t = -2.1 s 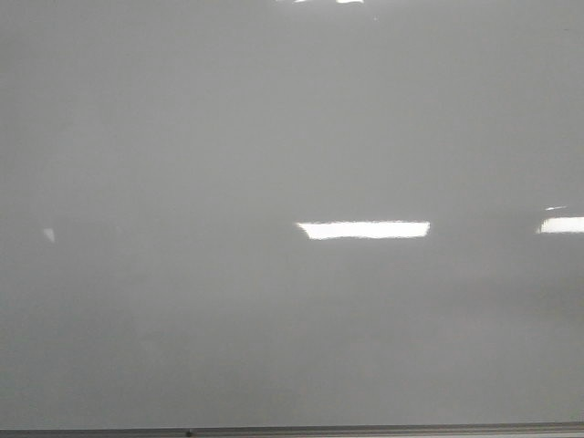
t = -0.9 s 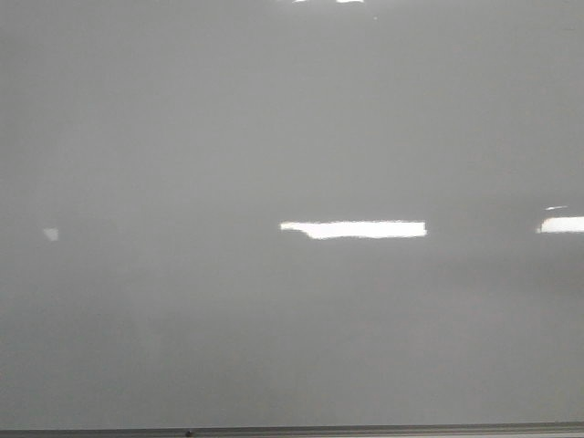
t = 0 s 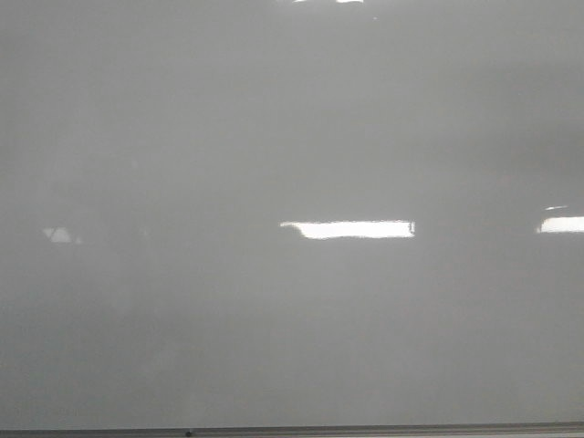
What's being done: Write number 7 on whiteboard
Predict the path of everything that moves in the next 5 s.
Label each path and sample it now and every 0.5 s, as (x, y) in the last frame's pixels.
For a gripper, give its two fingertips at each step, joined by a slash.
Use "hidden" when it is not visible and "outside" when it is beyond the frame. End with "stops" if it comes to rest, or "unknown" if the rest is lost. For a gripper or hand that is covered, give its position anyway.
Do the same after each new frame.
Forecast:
whiteboard marker with red attachment: hidden hidden hidden hidden hidden hidden hidden hidden (64, 17) (255, 88) (272, 100)
left gripper: outside outside outside outside outside outside outside outside (44, 84)/(47, 65) (192, 200)/(202, 176) (214, 213)/(225, 188)
right gripper: outside outside outside outside outside outside outside outside outside (515, 89)/(458, 37) (390, 107)/(358, 69)

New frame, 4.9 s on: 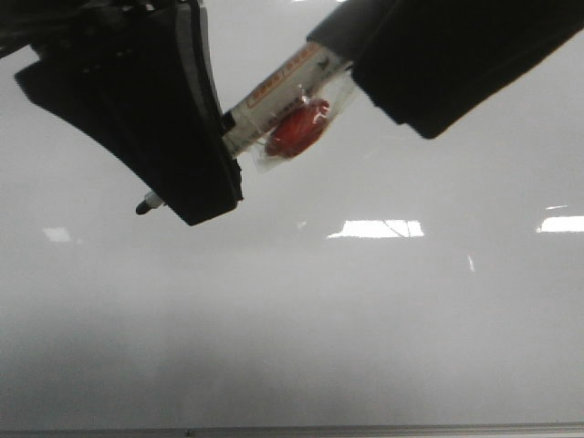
whiteboard marker with red attachment: (272, 100) (272, 100) (272, 100) (296, 75) (321, 48) (344, 31) (359, 47) (365, 71) (335, 121) (348, 76) (342, 75)
left gripper: (214, 213)/(225, 188) (214, 213)/(225, 188) (214, 212)/(225, 187) outside outside outside outside outside outside (169, 89)/(181, 51) (312, 173)/(321, 147)
right gripper: (400, 114)/(367, 75) (340, 73)/(316, 42) (338, 93)/(316, 60) (347, 68)/(331, 42) (356, 42)/(347, 24) (366, 26)/(362, 13) (381, 46)/(377, 32) (388, 72)/(385, 57) (370, 120)/(365, 101) (432, 63)/(405, 33) (431, 60)/(402, 30)

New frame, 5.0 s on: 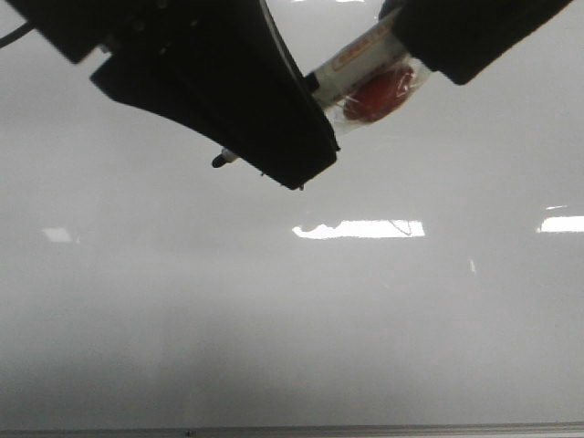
left gripper: (314, 174)/(323, 149) (299, 176)/(308, 151) outside outside outside outside outside outside outside outside outside

